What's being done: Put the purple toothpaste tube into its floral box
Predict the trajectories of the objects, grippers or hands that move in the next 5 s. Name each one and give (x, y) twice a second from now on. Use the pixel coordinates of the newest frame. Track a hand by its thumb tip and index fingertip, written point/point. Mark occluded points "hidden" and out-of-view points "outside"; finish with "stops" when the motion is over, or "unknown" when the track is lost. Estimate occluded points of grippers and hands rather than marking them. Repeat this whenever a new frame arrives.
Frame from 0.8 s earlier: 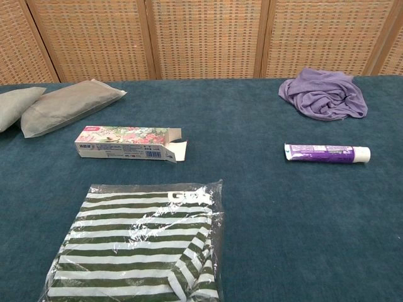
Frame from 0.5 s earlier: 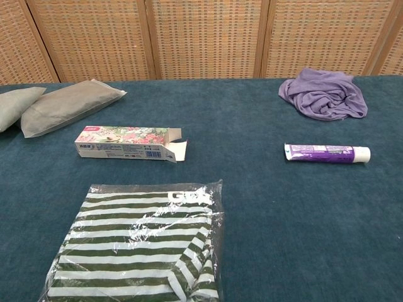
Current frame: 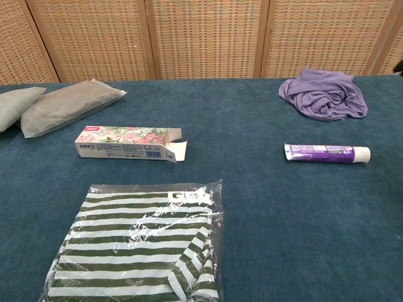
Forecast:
purple toothpaste tube: (327, 154) (327, 154) (327, 154) (327, 153) (327, 143) (340, 125) (365, 124) (380, 122) (382, 112) (381, 96) (328, 19)
floral toothpaste box: (128, 143) (128, 143) (128, 143) (128, 143) (128, 143) (128, 143) (128, 143) (128, 143) (133, 129) (139, 102) (155, 77)
left robot hand: outside outside outside outside outside (0, 85)/(3, 42) (51, 128)/(77, 83) (99, 153)/(130, 110) (115, 143)/(136, 106) (124, 122)/(134, 87) (137, 106)/(145, 64)
right robot hand: (402, 104)/(394, 70) (344, 140)/(335, 109) (329, 159)/(321, 133) (333, 161)/(329, 143) (332, 151)/(330, 135) (343, 132)/(341, 115) (371, 131)/(368, 113) (391, 130)/(387, 111) (396, 120)/(391, 100) (398, 103)/(393, 83) outside

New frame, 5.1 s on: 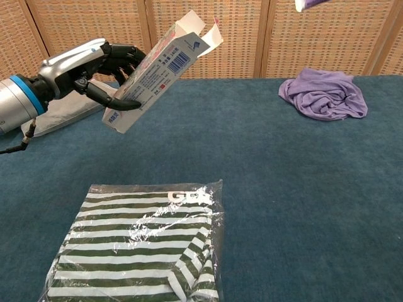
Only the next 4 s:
purple toothpaste tube: (315, 1) (269, 3) (243, 3) (249, 2) (254, 9) (257, 14) hidden hidden hidden
floral toothpaste box: (159, 74) (181, 75) (197, 63) (198, 56) (204, 59) (213, 60) (215, 55) (175, 57) (133, 101)
left robot hand: (140, 104)/(148, 61) (162, 108)/(169, 64) (176, 97)/(183, 51) (178, 90)/(184, 43) (184, 94)/(191, 46) (192, 96)/(199, 48) (196, 91)/(201, 44) (154, 89)/(163, 42) (111, 124)/(129, 84)

